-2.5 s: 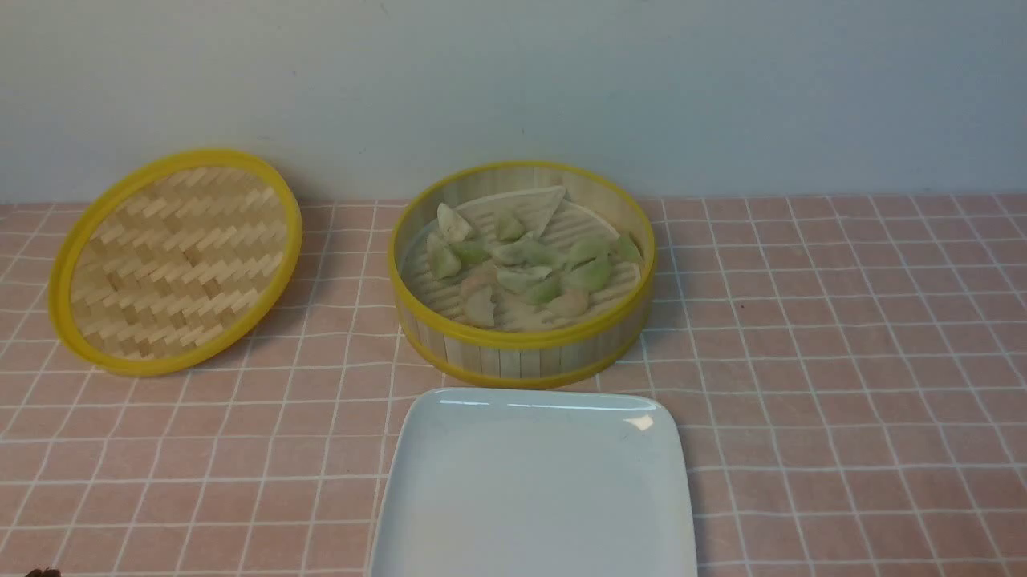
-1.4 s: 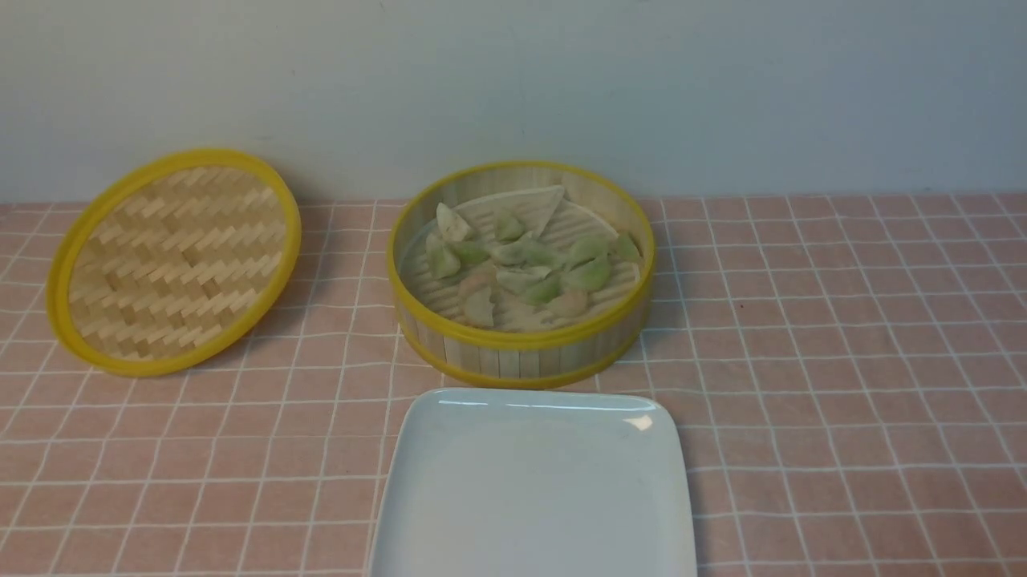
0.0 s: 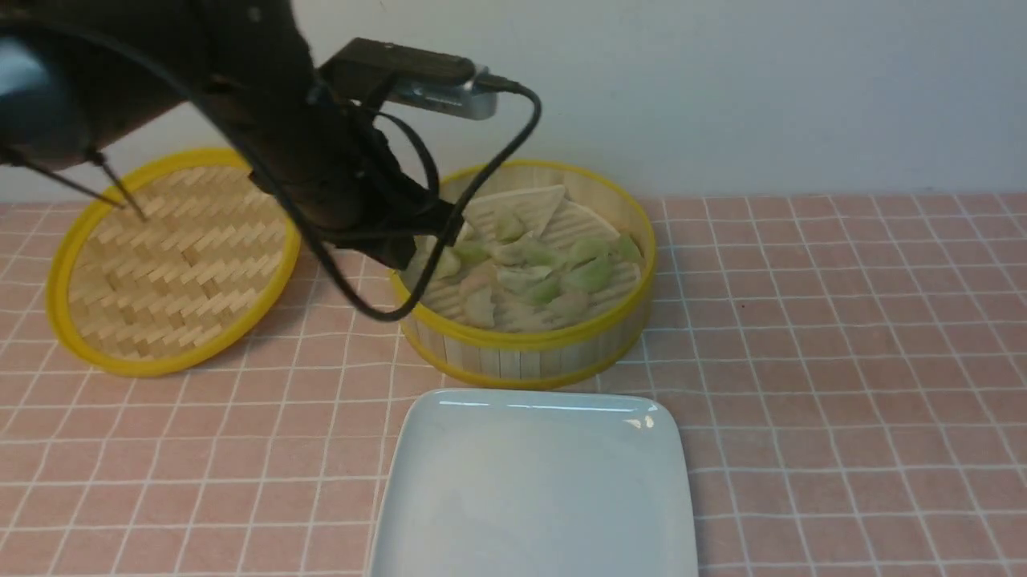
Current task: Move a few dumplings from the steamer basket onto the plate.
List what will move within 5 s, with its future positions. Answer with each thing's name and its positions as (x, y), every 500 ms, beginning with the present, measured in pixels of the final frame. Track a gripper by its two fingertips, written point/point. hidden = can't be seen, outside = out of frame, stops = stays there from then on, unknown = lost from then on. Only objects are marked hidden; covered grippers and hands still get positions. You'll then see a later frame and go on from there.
pale pink dumpling: (478, 284) (485, 239) (492, 195) (499, 151) (501, 304) (503, 458) (424, 496) (457, 462) stops
green dumpling: (587, 274) (587, 274) (587, 274) (587, 274) (587, 274) (587, 274) (587, 274) (587, 274) hidden (594, 244) hidden
robot's left gripper: (406, 260)/(406, 260) (460, 266)/(499, 276) (472, 304)/(484, 306) (480, 160)/(495, 162) (464, 301)/(480, 304) (482, 478)/(497, 486) (465, 424)/(494, 443) (344, 238)/(344, 238) (198, 286)/(198, 286) (194, 289)/(194, 289) (188, 298)/(188, 298)
robot's right gripper: outside outside outside outside outside (1025, 395)/(1025, 395) (795, 225)/(798, 224) (589, 238)/(624, 222) (565, 286)/(603, 271) (569, 255)/(607, 241) (540, 352)/(586, 332)

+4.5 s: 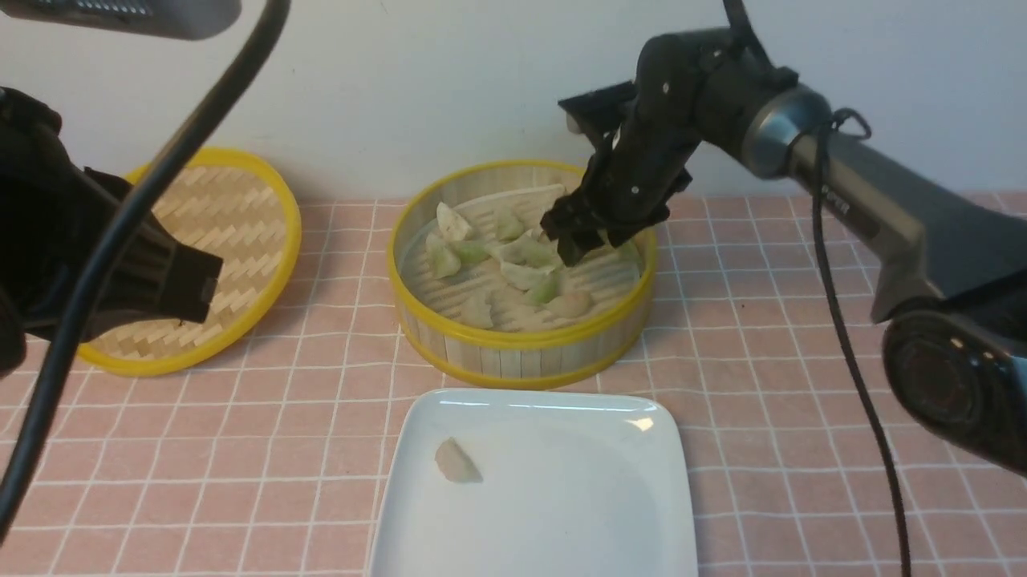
green dumpling: (594, 244) hidden (538, 487) stops
pale pink dumpling: (566, 305) hidden hidden hidden (573, 303) (587, 308) (590, 301) (606, 285) (639, 366) (616, 505) (552, 574)
robot's left gripper: (194, 289)/(194, 289) (188, 298)/(188, 298) (211, 352)/(211, 352) (203, 364)/(203, 364) (203, 364)/(203, 364) (211, 370)/(211, 370) (218, 375)/(218, 375) (218, 375)/(218, 375) (219, 376)/(219, 376) (281, 370)/(281, 370) (279, 370)/(279, 370)
robot's right gripper: (569, 255)/(607, 241) (540, 352)/(586, 332) (515, 482)/(566, 445) (547, 269)/(608, 237) (541, 306)/(585, 284) (553, 205)/(553, 205) (565, 294)/(593, 278) (580, 305)/(595, 296) (600, 218)/(619, 211) (598, 488)/(625, 477) (674, 364)/(699, 351)

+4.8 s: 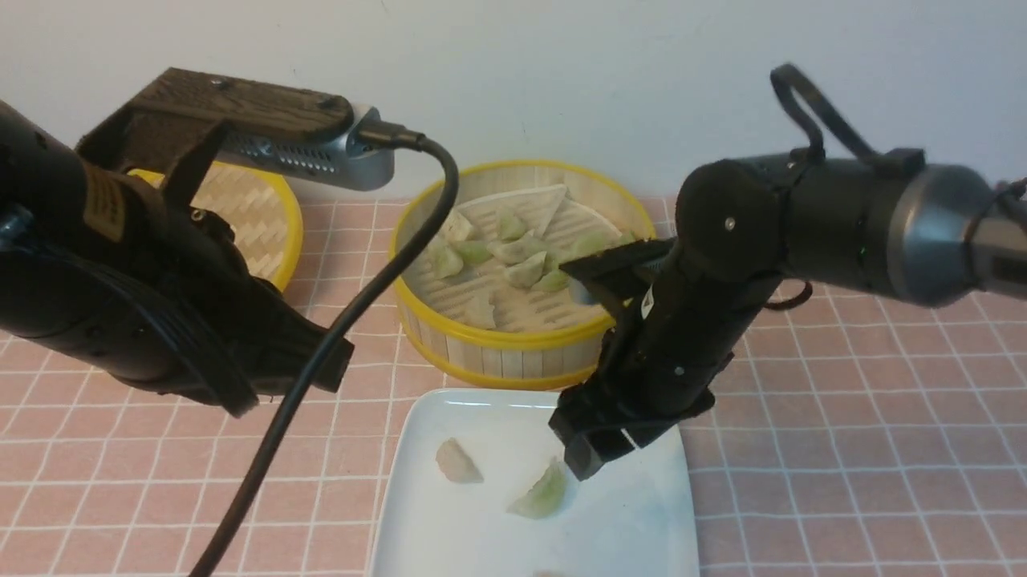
robot's left gripper: (285, 373)/(285, 373) (274, 333)/(274, 333) (281, 320)/(281, 320) (71, 399)/(71, 399) (21, 476)/(21, 476) (53, 544)/(53, 544) outside stops
robot's right gripper: (579, 465)/(631, 440) (1006, 231)/(1007, 231) outside outside outside outside outside outside outside outside outside

